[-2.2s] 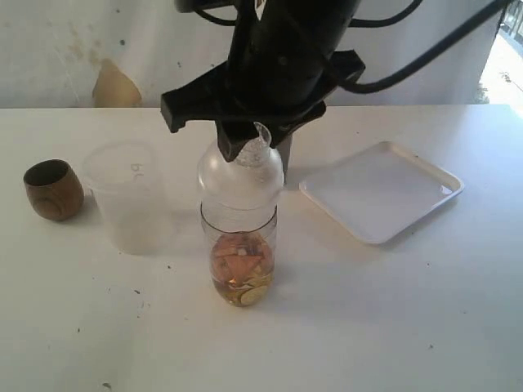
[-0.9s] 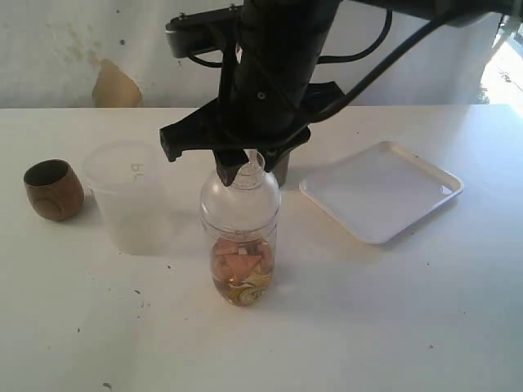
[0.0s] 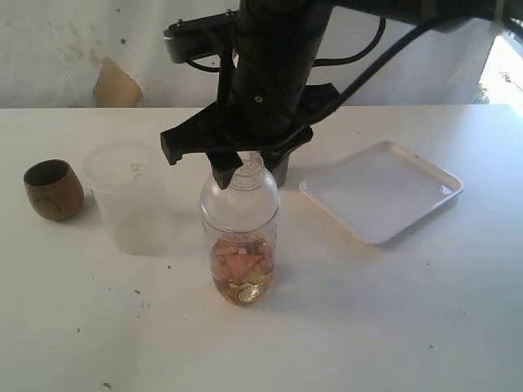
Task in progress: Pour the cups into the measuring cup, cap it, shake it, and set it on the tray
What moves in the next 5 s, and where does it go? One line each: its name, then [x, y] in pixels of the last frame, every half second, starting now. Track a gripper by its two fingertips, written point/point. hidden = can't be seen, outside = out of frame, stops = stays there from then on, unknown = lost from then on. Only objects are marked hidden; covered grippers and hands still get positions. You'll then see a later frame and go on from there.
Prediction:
robot's right gripper: [222, 182]/[268, 165] [213, 138]/[249, 126] [229, 156]/[229, 156] [234, 155]/[234, 155] [234, 160]/[234, 160] [235, 159]/[235, 159] [238, 143]/[238, 143] [240, 163]/[240, 163] [238, 167]/[238, 167] [236, 180]/[236, 180] [223, 170]/[246, 156]

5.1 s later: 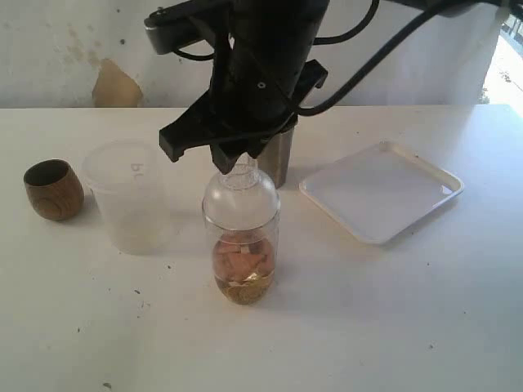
robot's right gripper: [221, 169]/[250, 152] [223, 66]/[260, 49] outside outside outside outside outside outside outside outside [177, 14]/outside

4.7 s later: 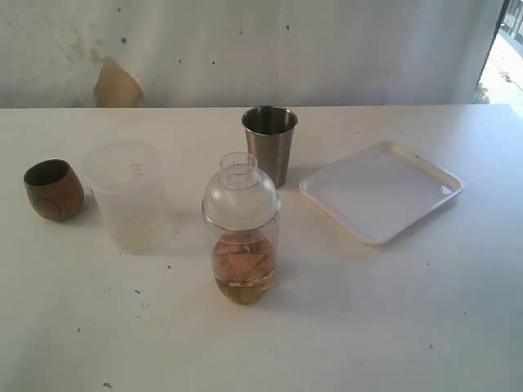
clear domed shaker lid: [241, 194] [241, 194] [241, 194] [239, 194] [236, 192] [239, 185] [244, 180] [244, 177] [251, 123] [252, 75] [232, 61]
clear measuring shaker cup with contents: [243, 253] [243, 253] [243, 253] [241, 252] [237, 251] [240, 243] [244, 240] [244, 239] [256, 200] [255, 164] [239, 157]
robot's right gripper: outside [180, 25]/outside [261, 225]/[341, 170] [227, 280]/[293, 225] [198, 266]/[262, 219] [203, 239]/[268, 208] [201, 228]/[268, 198] [204, 225]/[259, 199] [217, 125]/[283, 107] [196, 152]/[261, 119] [182, 136]/[250, 105]

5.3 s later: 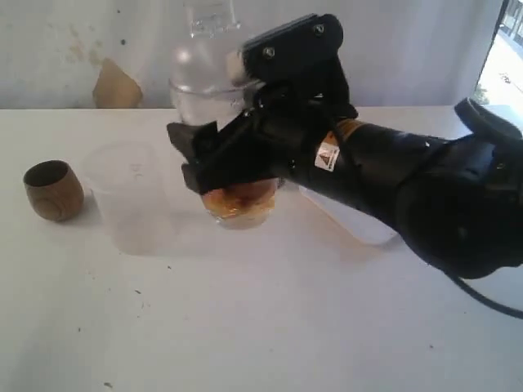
clear domed shaker lid: [215, 56] [249, 72] [227, 50] [200, 51] [172, 62] [161, 78] [169, 65] [170, 68] [168, 77] [164, 82] [155, 78]
clear measuring shaker cup with contents: [230, 157] [246, 167] [232, 146] [223, 133] [214, 126] [220, 116] [229, 93] [232, 86] [235, 84] [235, 78] [226, 62]
robot's right gripper: [187, 129]/[255, 97] [172, 143]/[241, 117] [167, 110]/[239, 78] [196, 163]/[252, 127] [169, 138]/[215, 91] [177, 127]/[203, 70] [189, 109]/[210, 48] [208, 91]/[222, 27] [197, 107]/[201, 44] [206, 103]/[204, 42] [200, 96]/[190, 35]

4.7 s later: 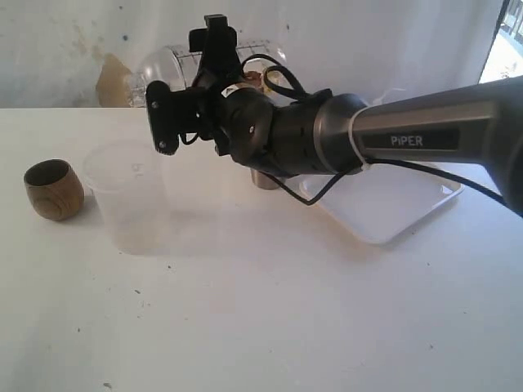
clear domed shaker lid: [160, 79] [151, 77] [147, 79] [149, 80] [150, 82] [153, 82] [155, 83] [155, 83] [156, 79] [157, 76] [157, 74]
clear measuring shaker cup with contents: [231, 70] [222, 57] [217, 52] [216, 48] [215, 43] [217, 39] [217, 36] [213, 33] [213, 28] [213, 24] [212, 22]
robot's right gripper: [203, 99]/[197, 38] [198, 91]/[186, 30] [194, 89]/[176, 30] [194, 92]/[174, 35] [197, 82]/[176, 26] [197, 77]/[172, 23] [199, 74]/[171, 22] [195, 72]/[163, 23] [187, 55]/[151, 8] [195, 57]/[161, 9] [196, 57]/[163, 9]

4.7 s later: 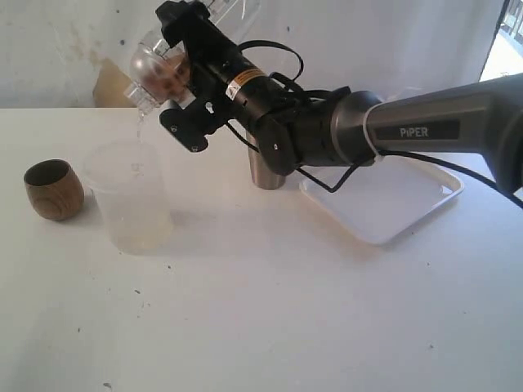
clear domed shaker lid: [157, 74] [157, 74] [157, 74] [155, 76] [152, 82] [148, 87] [148, 87] [147, 87] [148, 88] [149, 91] [150, 92]
clear measuring shaker cup with contents: [212, 22] [212, 22] [212, 22] [209, 23] [202, 25] [195, 28] stops
robot's right gripper: [196, 57]/[163, 9] [196, 57]/[163, 9] [196, 57]/[163, 9] [196, 57]/[163, 9] [185, 58]/[145, 15] [183, 58]/[143, 17] [183, 58]/[143, 16] [183, 57]/[143, 15] [183, 57]/[143, 15] [183, 57]/[143, 15] [178, 65]/[134, 29]

